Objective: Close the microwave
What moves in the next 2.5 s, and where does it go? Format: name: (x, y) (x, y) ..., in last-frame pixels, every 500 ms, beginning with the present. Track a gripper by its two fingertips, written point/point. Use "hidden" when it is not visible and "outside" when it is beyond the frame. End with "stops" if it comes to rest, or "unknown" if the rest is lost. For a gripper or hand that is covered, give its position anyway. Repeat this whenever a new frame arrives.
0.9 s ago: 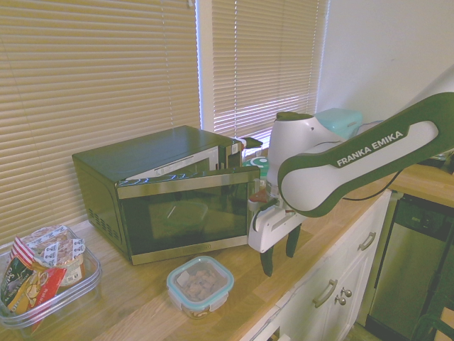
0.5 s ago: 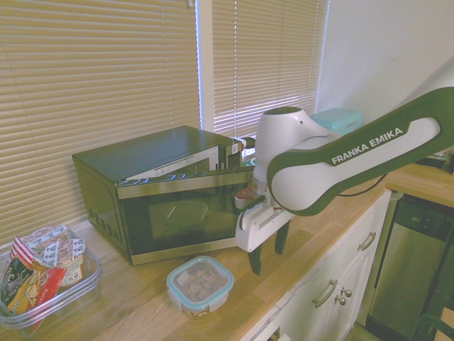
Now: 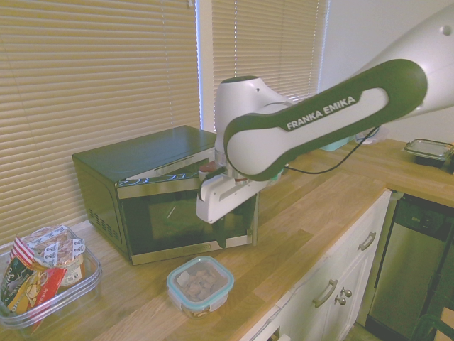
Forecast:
black microwave door: (190, 215) (188, 211) (181, 203) (178, 201) stops
gripper: (245, 226)/(223, 242) (226, 202)/(204, 215) (209, 185)/(187, 194) (207, 180)/(186, 189) (210, 179)/(189, 187) (234, 189)/(214, 199)

